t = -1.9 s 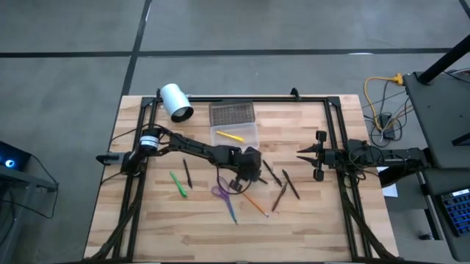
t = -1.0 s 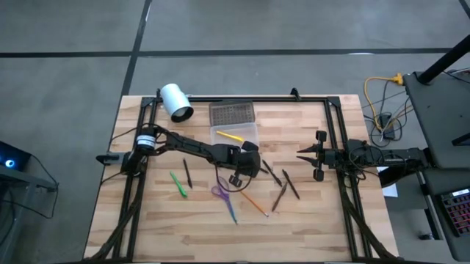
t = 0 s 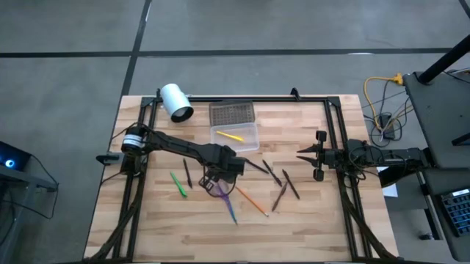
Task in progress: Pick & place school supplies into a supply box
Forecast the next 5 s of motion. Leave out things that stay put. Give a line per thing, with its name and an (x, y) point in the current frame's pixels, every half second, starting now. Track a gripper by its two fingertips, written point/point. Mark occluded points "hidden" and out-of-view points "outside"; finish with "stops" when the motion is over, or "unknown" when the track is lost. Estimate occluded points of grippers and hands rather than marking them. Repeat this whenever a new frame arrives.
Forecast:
robot's left gripper: (221, 169)/(219, 173) (222, 163)/(219, 167) (222, 165)/(219, 169) (220, 167)/(219, 169) (220, 170)/(220, 170) (231, 159)/(231, 160) (246, 148)/(246, 149) (250, 139)/(249, 140) (250, 138)/(249, 141) (247, 149)/(246, 152) (248, 173)/(246, 176)

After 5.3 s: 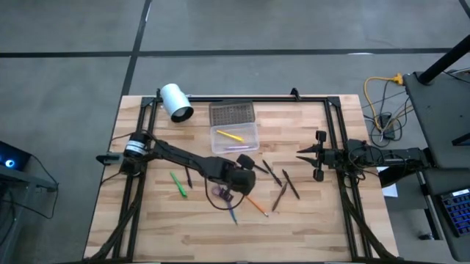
orange pencil: (252, 201) (252, 201) (252, 201) (252, 201) (252, 201) (252, 202) (251, 201) (249, 196) (248, 192) stops
robot's left gripper: (246, 178)/(244, 181) (248, 193)/(246, 196) (243, 190)/(241, 193) (242, 189)/(240, 192) (242, 189)/(240, 191) (241, 193)/(241, 193) (240, 193)/(240, 193) (238, 185)/(238, 185) (239, 176)/(239, 176) (237, 180)/(237, 180) (227, 184)/(225, 186)

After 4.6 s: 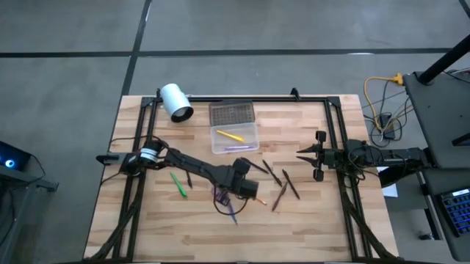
purple and blue scissors: (225, 198) (225, 198) (225, 198) (226, 199) (233, 190) (244, 175) (243, 154) (240, 141) (237, 133) (236, 134) (235, 139)
robot's left gripper: (236, 181)/(236, 181) (226, 181)/(224, 184) (227, 177)/(225, 180) (225, 179)/(225, 179) (232, 172)/(232, 172) (237, 153)/(237, 153) (233, 138)/(233, 138) (225, 124)/(225, 124) (222, 119)/(222, 119) (221, 120)/(221, 120) (221, 124)/(221, 124)

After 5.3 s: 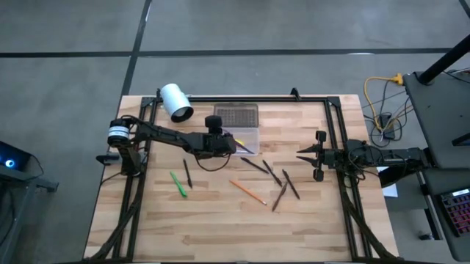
robot's left gripper: (221, 127)/(221, 127) (221, 129)/(222, 130) (223, 128)/(223, 130) (233, 145)/(232, 148) (231, 161)/(230, 163) (221, 171)/(220, 174) (199, 178)/(197, 180) (188, 189)/(187, 191) (188, 190)/(185, 194) stops

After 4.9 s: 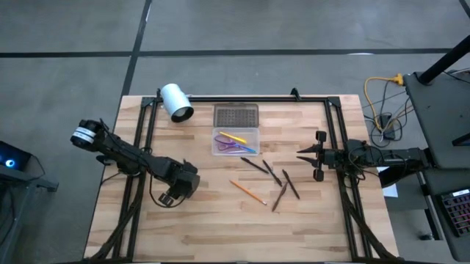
green pen: hidden hidden hidden hidden (227, 161) (230, 155) (233, 147) (236, 142) stops
robot's left gripper: (187, 190)/(183, 195) (187, 192)/(187, 193) (193, 192)/(192, 193) (206, 175)/(206, 176) (232, 160)/(232, 161) (248, 145)/(248, 146) (244, 138)/(244, 139) (243, 136)/(243, 141) (240, 139)/(240, 144) (236, 146)/(235, 152) (220, 147)/(223, 152)

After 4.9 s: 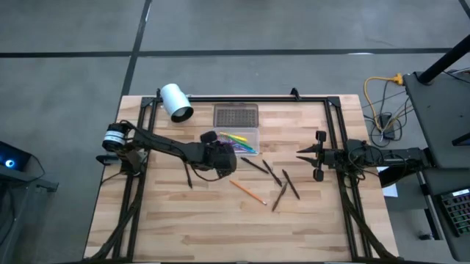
black pen: (187, 173) (187, 173) (187, 173) (187, 173) (187, 173) (187, 173) (187, 173) (188, 174) (199, 166) (214, 151) (224, 142)
robot's left gripper: (224, 146)/(226, 152) (212, 155)/(217, 159) (207, 167)/(212, 169) (197, 171)/(203, 172) (188, 176)/(194, 176) (185, 174)/(192, 174) (187, 175)/(193, 175) (189, 175)/(190, 175) (198, 164)/(198, 164) (211, 148)/(211, 148) (222, 138)/(223, 139)

